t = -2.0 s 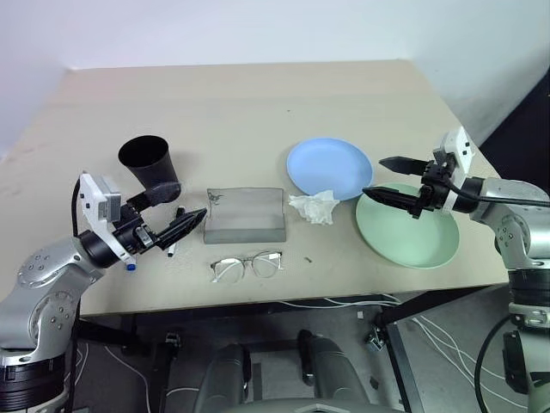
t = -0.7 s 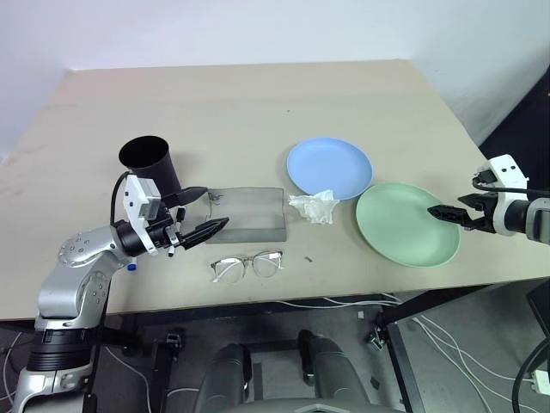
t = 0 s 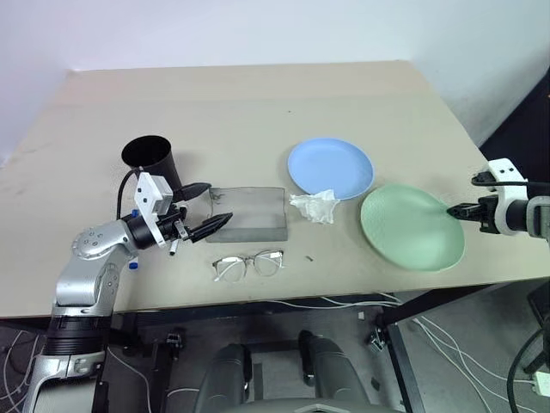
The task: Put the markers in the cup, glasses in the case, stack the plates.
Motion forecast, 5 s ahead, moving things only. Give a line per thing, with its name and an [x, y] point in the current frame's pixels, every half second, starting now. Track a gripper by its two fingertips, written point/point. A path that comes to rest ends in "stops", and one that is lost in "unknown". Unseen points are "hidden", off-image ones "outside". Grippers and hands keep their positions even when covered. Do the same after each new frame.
green plate: [412, 227] [411, 213] [368, 171] [334, 150] [324, 162] stops
crumpled white tissue: [315, 207] [315, 207] [315, 207] [313, 207] [308, 206] [307, 206] [307, 206] [304, 205] [300, 205] [318, 157] [326, 170]
left gripper: [211, 185]/[233, 213] [211, 185]/[233, 213] [208, 186]/[232, 213] [202, 185]/[228, 211] [201, 185]/[227, 210] [200, 181]/[227, 206] [199, 179]/[225, 204] [197, 179]/[225, 205] [197, 182]/[224, 206] [195, 179]/[222, 204] [189, 180]/[217, 205]
right gripper: [452, 208]/[447, 211] [455, 184]/[450, 186] [414, 151]/[409, 153] [379, 136]/[374, 138] [364, 150]/[360, 151] [354, 152]/[344, 152] [327, 177]/[314, 197] [313, 194]/[303, 212] [303, 200]/[301, 206] [326, 154]/[322, 158] [329, 135]/[312, 150]

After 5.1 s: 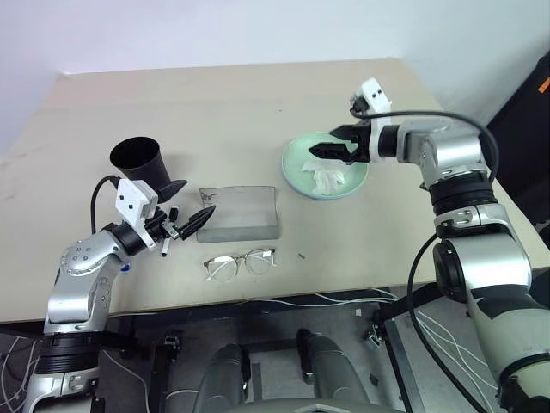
crumpled white tissue: [327, 176] [327, 176] [327, 176] [327, 176] [327, 176] [327, 176] [327, 176] hidden [314, 176] stops
eyeglasses: [240, 264] [240, 264] [240, 264] [240, 264] [239, 265] [234, 244] [228, 201] [230, 211] [228, 225] stops
grey glasses case: [238, 214] [238, 214] [238, 214] [238, 214] [238, 214] [238, 214] [236, 214] [229, 215] [229, 215] [229, 218] [229, 220]
blue-capped marker: [126, 241] [122, 241] [122, 241] [122, 241] [122, 241] [122, 241] [120, 242] [114, 244] stops
left gripper: [187, 181]/[216, 206] [167, 195]/[192, 220] [150, 217]/[167, 252] [161, 218]/[178, 254] [165, 217]/[181, 253] [164, 218]/[180, 254] [163, 221]/[181, 256] [161, 229]/[180, 262] [162, 228]/[181, 261] stops
right gripper: [328, 132]/[308, 150] [259, 192]/[253, 216] [233, 234]/[232, 263] [230, 254]/[231, 282] [230, 261]/[232, 274] [227, 238]/[227, 245] [222, 194]/[221, 200] [228, 207]/[227, 213] [222, 223]/[222, 230] [222, 219]/[222, 230] [218, 196]/[217, 208]

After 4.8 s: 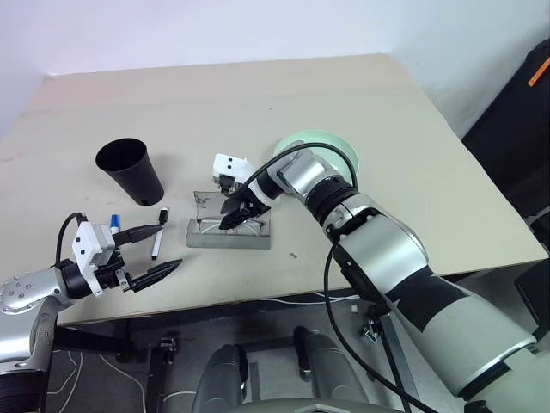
grey glasses case: [229, 220] [229, 220] [229, 225] [229, 229] stops
left gripper: [164, 226]/[183, 259] [165, 225]/[184, 256] [164, 223]/[183, 255] [163, 221]/[182, 254] [157, 219]/[179, 251] [149, 215]/[173, 245] [130, 213]/[159, 238] [85, 210]/[123, 221] [82, 223]/[121, 224] [87, 240]/[124, 243] [95, 244]/[127, 246]
right gripper: [220, 213]/[219, 229] [216, 171]/[215, 176] [220, 187]/[219, 192] [224, 203]/[223, 208] [227, 216]/[226, 221] [228, 223]/[227, 229] [232, 224]/[231, 229] [245, 207]/[243, 211] [249, 193]/[248, 198] [253, 187]/[252, 191] [255, 185]/[254, 189]

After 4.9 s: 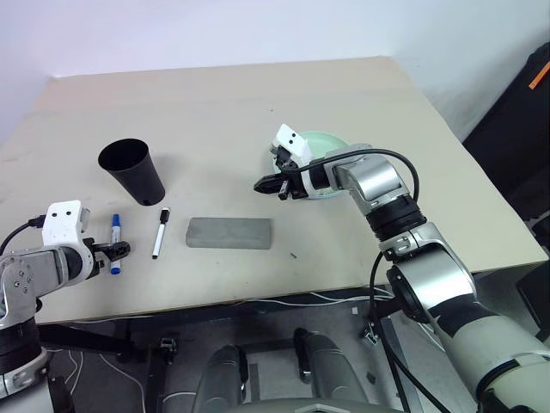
blue-capped marker: [114, 244] [109, 241] [60, 188] [21, 100] [74, 80] [120, 106] [126, 123] [133, 139] [145, 159] [148, 168] [136, 170]
left gripper: [93, 244]/[129, 247] [101, 244]/[117, 244] [57, 195]/[67, 194] [17, 109]/[30, 108] [70, 92]/[83, 91] [117, 117]/[128, 118] [122, 132]/[134, 133] [117, 133]/[139, 137] [109, 131]/[146, 138] [84, 121]/[127, 129] [74, 158]/[115, 165]
right gripper: [255, 185]/[253, 189] [256, 185]/[255, 189] [252, 173]/[250, 184] [251, 161]/[244, 187] [257, 154]/[246, 186] [265, 149]/[251, 179] [268, 147]/[253, 178] [269, 147]/[254, 178] [270, 148]/[254, 179] [267, 142]/[252, 173] [268, 140]/[253, 169]

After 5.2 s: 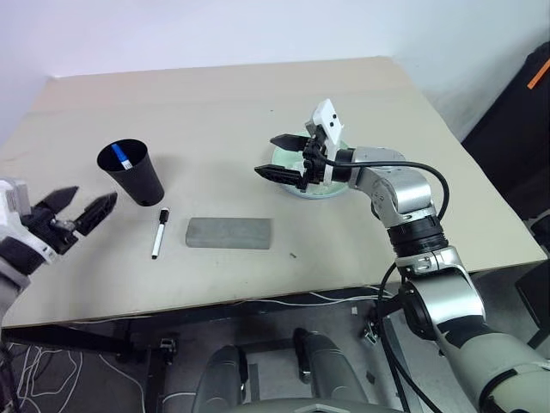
black-capped marker: [158, 234] [158, 234] [158, 234] [158, 234] [154, 235] [167, 232] [174, 146] [131, 84] [77, 90] [106, 118] [108, 128]
left gripper: [78, 187]/[117, 193] [121, 230]/[158, 234] [142, 227]/[175, 232] [145, 228]/[177, 233] [150, 233]/[158, 234] [162, 230]/[170, 231] [170, 147]/[179, 150] [128, 89]/[137, 90] [74, 95]/[85, 96] [102, 120]/[113, 121] [105, 130]/[115, 131]
right gripper: [270, 140]/[254, 169] [263, 141]/[248, 171] [267, 144]/[251, 173] [271, 147]/[255, 174] [271, 145]/[253, 173] [270, 144]/[253, 171] [270, 145]/[256, 175] [266, 153]/[258, 186] [269, 150]/[258, 184] stops

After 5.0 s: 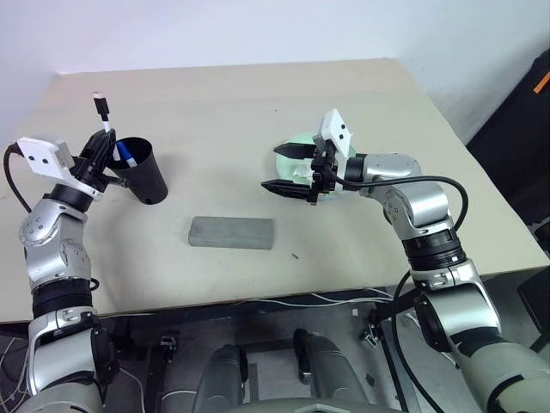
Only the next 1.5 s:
black-capped marker: [108, 128] [114, 138] hidden hidden
left gripper: [105, 130]/[115, 131] [109, 139]/[119, 140] [93, 125]/[133, 132] [102, 144]/[137, 164]
right gripper: [273, 150]/[260, 183] [273, 149]/[260, 183] [274, 148]/[261, 182] [294, 142]/[283, 173]

